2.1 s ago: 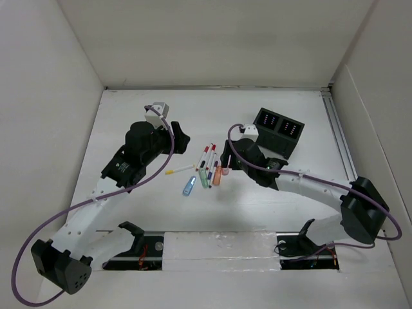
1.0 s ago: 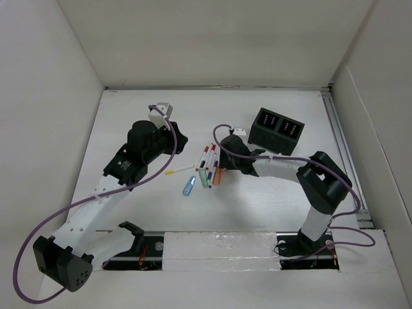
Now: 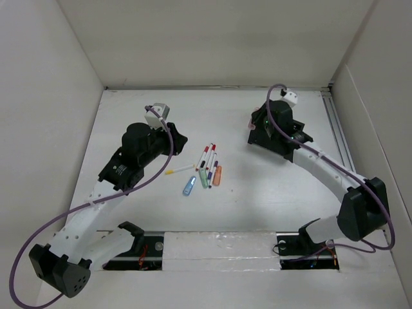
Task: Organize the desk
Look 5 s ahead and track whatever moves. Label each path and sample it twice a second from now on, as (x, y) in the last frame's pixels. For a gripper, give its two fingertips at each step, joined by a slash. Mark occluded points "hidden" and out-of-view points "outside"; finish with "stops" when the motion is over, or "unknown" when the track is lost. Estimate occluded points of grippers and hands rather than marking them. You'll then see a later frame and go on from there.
pink highlighter: (254, 120) (276, 121) (285, 125) hidden hidden hidden hidden hidden hidden hidden hidden
orange highlighter: (217, 176) (217, 176) (217, 176) (217, 176) (217, 176) (218, 175) (228, 171) (256, 150) (293, 120) hidden hidden
robot's right gripper: (254, 114)/(257, 115) (283, 111)/(286, 113) (288, 120)/(295, 128) (259, 124)/(259, 124) (211, 171)/(222, 170) (215, 170)/(223, 170) (225, 169)/(229, 169) (255, 133)/(258, 135) (299, 115)/(302, 118) (294, 113)/(297, 116) (216, 150)/(217, 150)

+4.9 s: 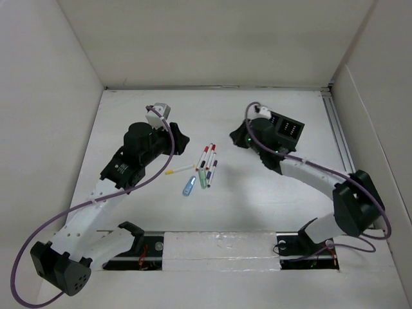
green highlighter: (203, 178) (203, 178) (203, 178) (204, 178) hidden (281, 131) (287, 130) (289, 133) hidden (290, 136) (290, 136)
robot's left gripper: (178, 136)/(188, 138) (176, 135)/(186, 137) (167, 130)/(178, 132) (168, 131)/(178, 132) (168, 131)/(178, 132) (163, 131)/(174, 132) (152, 135)/(164, 138) (158, 148)/(170, 152) (154, 154)/(166, 157) stops
robot's right gripper: (231, 133)/(231, 133) (205, 170)/(212, 169) (200, 173)/(206, 171) (201, 174)/(205, 173) (199, 167)/(201, 166) (267, 123)/(268, 124) (290, 119)/(292, 121) (295, 119)/(298, 122) (251, 125)/(251, 125) (189, 189)/(203, 186) (180, 184)/(193, 182)

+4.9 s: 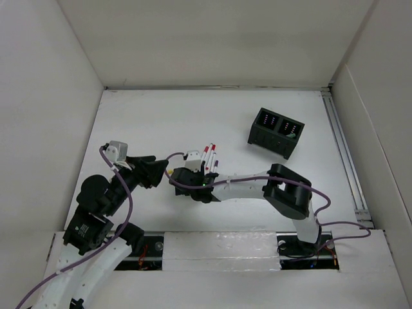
blue highlighter: hidden hidden hidden (254, 129) (284, 129) hidden (283, 131) stops
purple-capped marker: (214, 174) (214, 174) hidden (214, 174) (214, 174) (214, 174) (214, 174) (214, 174) (220, 176) (224, 177) (227, 171)
robot's right gripper: (179, 185)/(193, 183) (189, 182)/(192, 182) (196, 172)/(200, 172) (275, 116)/(278, 119) (296, 116)/(298, 119) (268, 121)/(268, 121) (216, 168)/(222, 169) (213, 169)/(217, 169) (219, 168)/(220, 168) (224, 170)/(229, 171) (226, 169)/(227, 169)

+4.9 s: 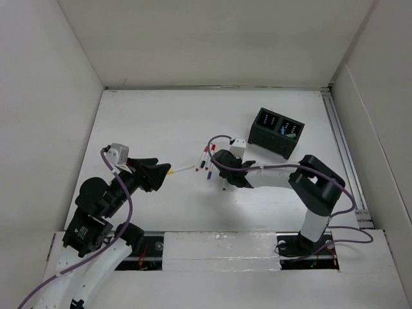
purple-capped marker: (225, 176) (243, 142) hidden hidden hidden (271, 124) stops
blue-capped marker: (212, 166) (212, 166) (212, 166) (212, 166) (212, 166) (212, 166) (212, 166) (214, 166) (217, 167) (219, 166) (229, 161)
robot's right gripper: (226, 169)/(226, 169) (247, 130)/(247, 131) (278, 95)/(278, 95) (281, 102)/(281, 103) (273, 107)/(277, 109) (246, 112)/(246, 112) (212, 158)/(217, 158) (214, 158)/(215, 159) (220, 162)/(226, 163) (217, 161)/(223, 162) (229, 162)/(230, 162)

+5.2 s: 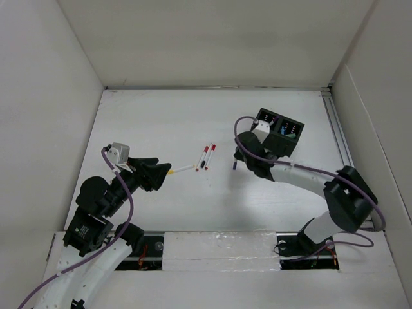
blue-capped marker: (237, 156) hidden hidden (260, 126) (260, 126) (260, 126) (260, 126) (260, 126) hidden hidden hidden
red-capped marker: (210, 157) (210, 157) (210, 157) (210, 157) (212, 157) (214, 157) (219, 160) (224, 163) (225, 162) (228, 163) (228, 164)
robot's right gripper: (238, 148)/(239, 149) (277, 99)/(277, 99) (277, 103)/(277, 103) (218, 138)/(225, 140) (210, 151)/(215, 151) (213, 152)/(214, 153) (224, 160)/(225, 160) (221, 157)/(223, 158) (229, 159)/(229, 159) (261, 111)/(261, 111) (227, 153)/(235, 154)

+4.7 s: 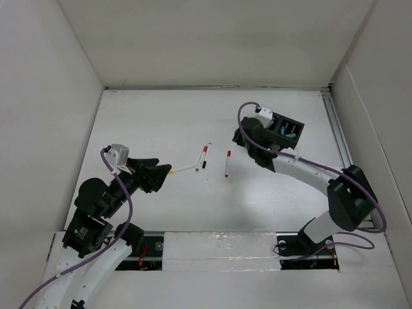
red-capped marker: (228, 164) (228, 164) (228, 164) (231, 167) (256, 133) hidden (294, 109) stops
robot's right gripper: (236, 131)/(242, 133) (226, 154)/(232, 155) (226, 152)/(230, 153) (230, 155)/(230, 155) (248, 123)/(248, 123) (285, 93)/(285, 93) (285, 98)/(285, 98) (271, 103)/(271, 103) (208, 130)/(214, 131) (208, 144)/(212, 144) (206, 142)/(211, 142)

